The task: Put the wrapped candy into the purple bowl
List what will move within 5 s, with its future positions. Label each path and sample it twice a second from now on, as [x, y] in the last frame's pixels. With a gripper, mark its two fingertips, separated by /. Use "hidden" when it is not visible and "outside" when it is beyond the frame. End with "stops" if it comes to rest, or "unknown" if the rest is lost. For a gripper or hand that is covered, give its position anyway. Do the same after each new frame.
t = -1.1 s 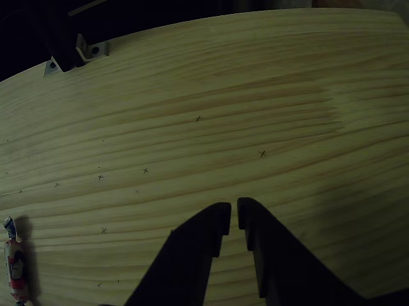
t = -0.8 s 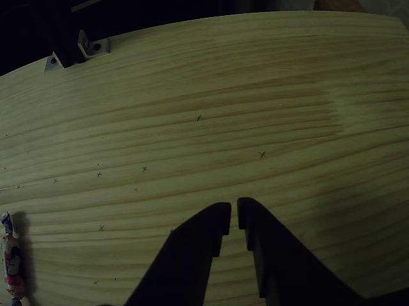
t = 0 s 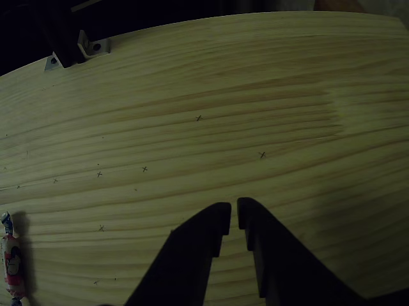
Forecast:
wrapped White Rabbit candy: [13, 264] [15, 256] [27, 243] [127, 236] [188, 184] [217, 161] [260, 173] [214, 183] [207, 193] [211, 194] [215, 196]
black robot gripper: [226, 206]/[242, 201] [226, 206]/[242, 201] [226, 206]/[242, 201] [226, 207]/[242, 203] [226, 207]/[242, 203] [202, 206]/[242, 202] [162, 203]/[242, 202] [168, 203]/[243, 203] [171, 203]/[243, 203] [180, 204]/[243, 203] [189, 204]/[243, 202]

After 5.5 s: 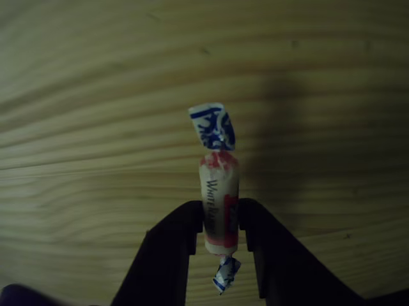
wrapped White Rabbit candy: [219, 197] [219, 197] [219, 197] [219, 197] [213, 202] [181, 225] [150, 247] [125, 265] hidden hidden hidden
black robot gripper: [199, 204]/[243, 202] [199, 203]/[243, 201] [199, 204]/[243, 201] [199, 204]/[243, 201] [201, 204]/[243, 201] [209, 205]/[243, 201] [218, 205]/[242, 201] [226, 206]/[242, 201] stops

